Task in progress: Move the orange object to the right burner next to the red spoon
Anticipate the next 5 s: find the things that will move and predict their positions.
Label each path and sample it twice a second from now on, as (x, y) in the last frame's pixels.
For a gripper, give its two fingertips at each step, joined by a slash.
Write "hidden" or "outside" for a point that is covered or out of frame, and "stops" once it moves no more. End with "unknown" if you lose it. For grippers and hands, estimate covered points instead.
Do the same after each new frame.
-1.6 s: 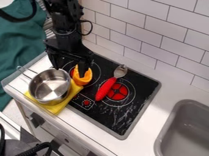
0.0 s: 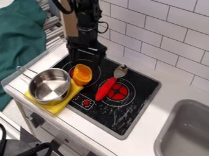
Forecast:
orange pepper half: (82, 75) (82, 75) (83, 75) (83, 75) (84, 73) (95, 66) (121, 76) (131, 81) (134, 81) (135, 83) (133, 83)
black robot gripper: (74, 64)/(95, 71) (70, 63)/(92, 70) (70, 70)/(93, 76) (72, 77)/(94, 82) (73, 73)/(95, 80) (84, 65)/(106, 72) (109, 73)/(132, 81) (119, 80)/(142, 90) (122, 80)/(144, 91) (123, 82)/(145, 93) (121, 81)/(144, 93)

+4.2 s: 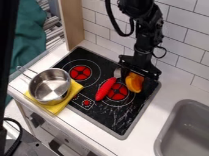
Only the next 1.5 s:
orange pepper half: (135, 82) (135, 84) (132, 82) (128, 80)
black robot gripper: (123, 81)/(144, 92) (122, 82)/(145, 93) (121, 80)/(144, 91) (121, 73)/(144, 85)

